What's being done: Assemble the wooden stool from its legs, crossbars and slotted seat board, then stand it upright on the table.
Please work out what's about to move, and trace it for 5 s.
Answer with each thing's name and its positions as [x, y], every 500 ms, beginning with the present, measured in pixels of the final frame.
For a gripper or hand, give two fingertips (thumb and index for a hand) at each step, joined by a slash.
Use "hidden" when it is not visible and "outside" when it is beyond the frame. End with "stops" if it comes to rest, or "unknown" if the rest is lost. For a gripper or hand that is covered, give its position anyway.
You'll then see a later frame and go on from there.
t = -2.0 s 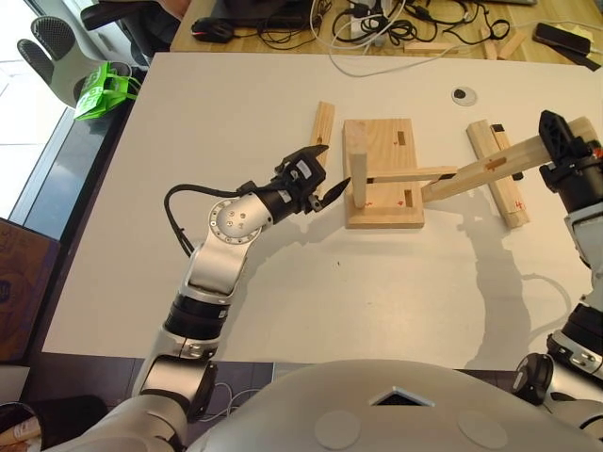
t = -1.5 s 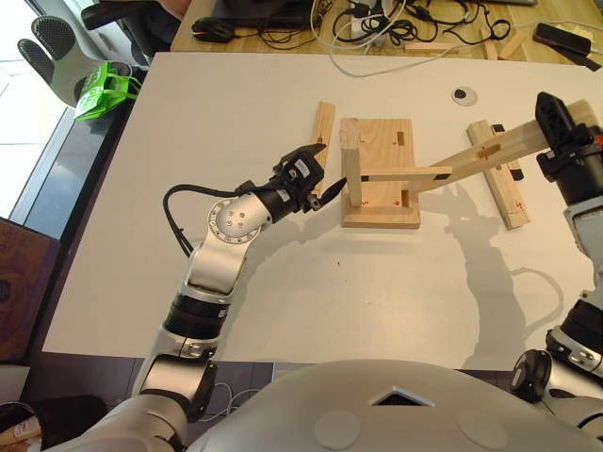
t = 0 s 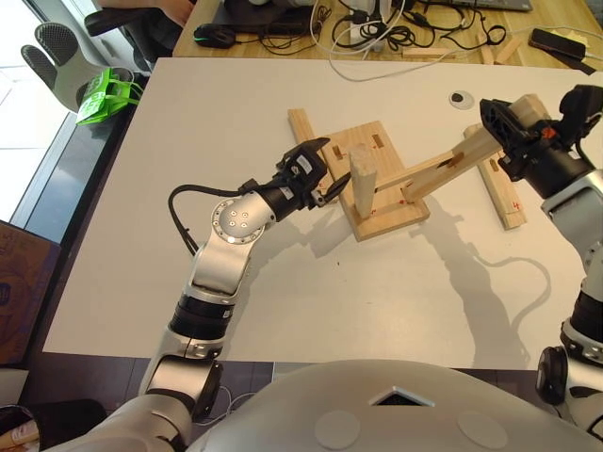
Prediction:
slotted wooden seat board: [373, 179] [372, 179] [371, 179] [375, 175] [374, 177] [382, 176] [383, 179] [382, 180] [386, 165] [388, 154] [388, 154]
wooden stool leg: [363, 181] [362, 179] [362, 177] [373, 175] [369, 177] [398, 174] [432, 181] [446, 185] [469, 145] [483, 119] [483, 119]
wooden stool leg: [474, 149] [465, 144] [456, 139] [460, 129] [456, 132] [467, 118] [474, 113] [477, 112] [456, 79] [441, 58] [441, 58]
wooden crossbar with black ends: [415, 171] [410, 170] [406, 169] [413, 161] [410, 163] [430, 147] [452, 144] [460, 144] [456, 115] [453, 96] [453, 96]
wooden leg marked 2: [312, 156] [308, 157] [304, 158] [302, 156] [302, 156] [298, 160] [294, 163] stops
left gripper: [330, 139]/[351, 172] [332, 136]/[353, 171] [334, 133]/[354, 169] [334, 132]/[358, 164] [335, 132]/[357, 166] [369, 113]/[392, 151] outside outside [162, 0]/[224, 0] [176, 1]/[235, 0] [197, 1]/[251, 0]
right gripper: [482, 101]/[498, 103] [461, 117]/[478, 115] [439, 134]/[458, 127] [464, 60]/[502, 46] [417, 138]/[432, 128] [525, 33]/[548, 31] [474, 0]/[492, 0] [393, 123]/[401, 120] [413, 168]/[417, 164] [426, 108]/[431, 104] [405, 56]/[416, 52]

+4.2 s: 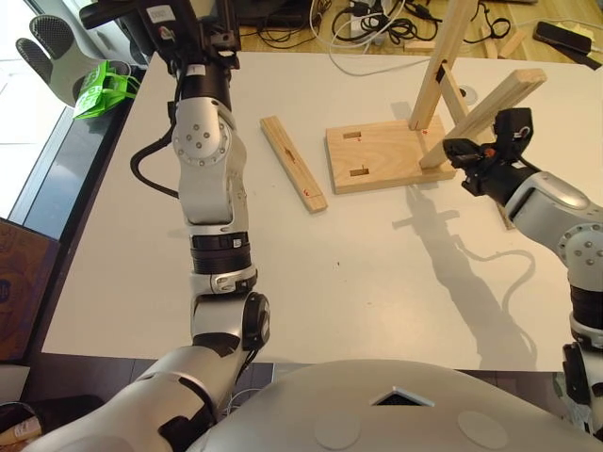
slotted wooden seat board: [388, 154] [388, 154] [400, 160] [445, 184] [429, 199] [412, 215] [402, 224] stops
wooden stool leg: [483, 119] [483, 119] [498, 126] [552, 154] [527, 144] [502, 133] [487, 127] stops
wooden stool leg: [441, 58] [441, 58] [455, 63] [501, 85] [454, 97] [406, 108] [378, 115] stops
wooden crossbar with black ends: [453, 96] [453, 96] [467, 101] [517, 122] [483, 128] [450, 134] [430, 137] stops
wooden leg marked 4: [498, 174] hidden hidden [519, 174] [521, 173] [523, 173] [524, 172] [515, 173] [472, 174] stops
wooden crossbar with black ends: hidden [507, 152] [510, 151] [520, 150] hidden hidden hidden [521, 149] stops
left gripper: [162, 0]/[224, 0] [185, 1]/[242, 0] [197, 2]/[252, 2] [197, 11]/[250, 8] [200, 11]/[253, 8] [203, 11]/[256, 8] [201, 9]/[254, 5] [192, 4]/[245, 0] [189, 6]/[243, 0] [190, 6]/[244, 0] [215, 10]/[268, 7]
right gripper: [444, 144]/[449, 140] [414, 84]/[420, 81] [438, 63]/[454, 59] [530, 91]/[541, 85] [484, 73]/[493, 67] [438, 55]/[444, 49] [411, 44]/[416, 38] outside [481, 198]/[485, 191] [499, 190]/[504, 184] [504, 182]/[509, 175]
human hand: outside [189, 3]/[182, 16] [190, 3]/[182, 16] [190, 5]/[184, 18] outside outside outside [169, 13]/[166, 31] [148, 22]/[155, 40] [128, 24]/[133, 43] [110, 26]/[111, 42]

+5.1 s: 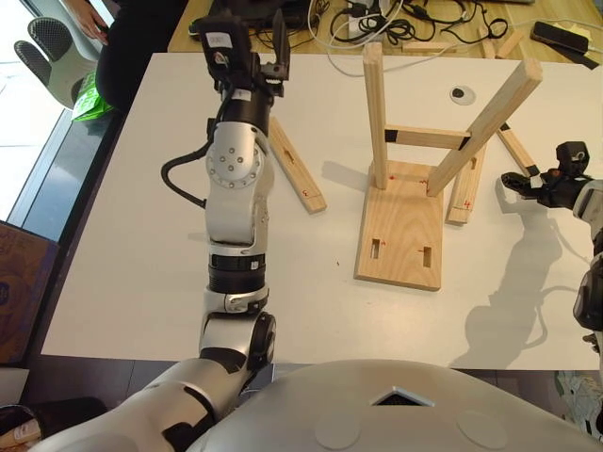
wooden crossbar with black ends: [518, 151] [515, 150] [526, 147] hidden hidden hidden hidden hidden [302, 89] [304, 156] [267, 55]
left gripper: [226, 11]/[279, 9] [222, 21]/[273, 18] [203, 0]/[256, 0] outside outside outside outside outside [289, 68]/[301, 59] [297, 141]/[307, 137] [253, 30]/[268, 23]
right gripper: [502, 180]/[507, 173] [511, 177]/[521, 169] [522, 172]/[533, 167] outside outside [391, 0]/[400, 0] [395, 0]/[407, 0] [415, 0]/[441, 0] outside outside outside
human hand: [106, 27]/[106, 41] [104, 22]/[105, 37] [106, 22]/[106, 37] outside outside [102, 16]/[103, 31] [102, 16]/[103, 31] [101, 13]/[99, 28] [99, 17]/[100, 33] [122, 22]/[123, 40] [158, 19]/[167, 36]

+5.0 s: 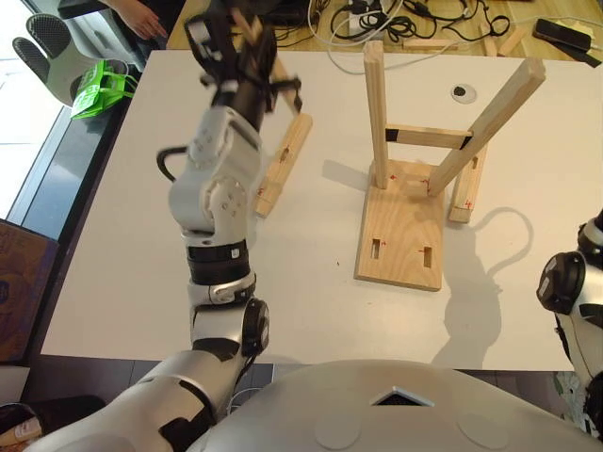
wooden crossbar with black ends: [267, 55] hidden hidden hidden [288, 117] [286, 125] [285, 130] [286, 129] [286, 128] [283, 126] [281, 128]
left gripper: [253, 30]/[268, 23] outside outside outside [293, 98]/[302, 105] [289, 106]/[298, 112] [287, 111]/[295, 116] [287, 110]/[295, 116] [287, 109]/[296, 115] [278, 112]/[294, 119] [267, 72]/[304, 76]
right gripper: outside [368, 77]/[374, 61] [319, 11]/[324, 0] outside outside outside outside outside outside outside outside

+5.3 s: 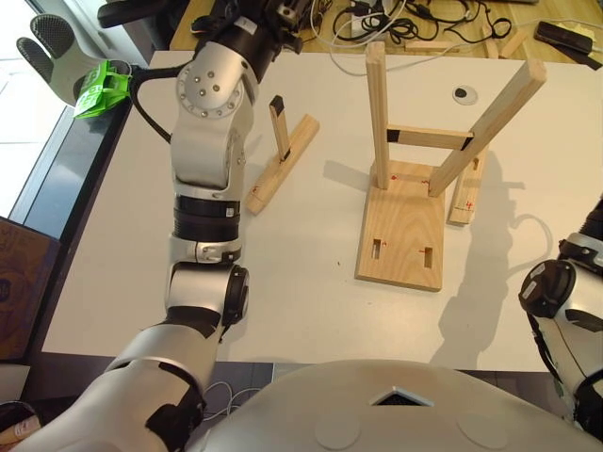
wooden leg marked 2: [283, 162] [283, 162] [283, 162] [284, 163] [284, 163] [282, 162] [288, 163] [296, 164] [301, 165] stops
wooden crossbar with black ends: [281, 128] [281, 128] [281, 128] [284, 127] hidden [274, 122] [295, 142] [320, 165] [335, 180] stops
left gripper: [267, 0]/[318, 0] [247, 30]/[293, 33] [227, 60]/[267, 66] [271, 93]/[306, 109] [310, 82]/[346, 105] [227, 88]/[258, 103] [242, 60]/[273, 69] [288, 23]/[322, 26] [312, 44]/[343, 49] [307, 118]/[332, 130] [309, 134]/[330, 144]

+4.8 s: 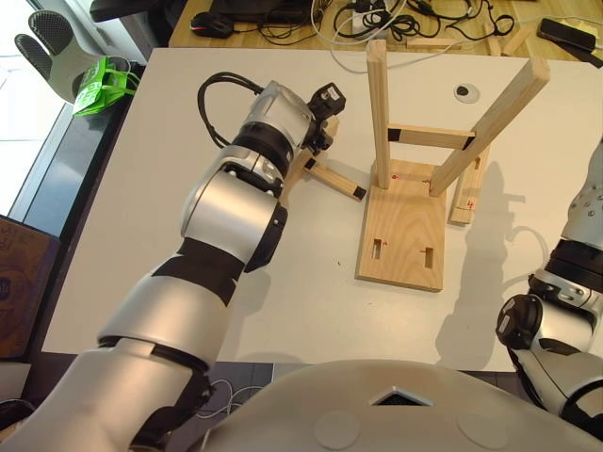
slotted wooden seat board: [402, 224] [402, 224] [402, 224] [402, 224] [401, 224] [396, 223] [362, 203] stops
wooden stool leg: [487, 127] [487, 127] [487, 127] [487, 127] [486, 128] [482, 130] [456, 123] [451, 116] [445, 108] [441, 103] [439, 108]
wooden stool leg: [378, 115] [378, 115] [378, 115] [378, 115] [378, 114] [376, 112] [362, 88] [354, 87] [346, 86] [340, 86] [340, 86]
wooden crossbar with black ends: [430, 137] [430, 137] [430, 137] [430, 137] [429, 137] [426, 137] [404, 120] [398, 116] [392, 112] [387, 110] [386, 112]
wooden leg marked 2: [301, 165] [301, 167] [271, 121] [241, 76] [215, 33] [209, 3] [236, 2] [252, 48] [269, 94] [283, 132] [287, 138]
wooden crossbar with black ends: [335, 180] [335, 182] [308, 124] [280, 66] [258, 20] hidden hidden hidden hidden [336, 127] [341, 144]
left gripper: [307, 129]/[331, 141] [313, 141]/[328, 148] [269, 91]/[283, 96] [226, 40]/[239, 44] [191, 0]/[204, 2] outside outside outside outside [263, 105]/[273, 100] [275, 115]/[283, 110]
right gripper: outside outside outside outside [518, 163]/[521, 159] [431, 269]/[432, 265] [402, 217]/[405, 212] [455, 173]/[459, 169] [508, 128]/[513, 126] [551, 94]/[557, 93] [553, 96]/[559, 95]

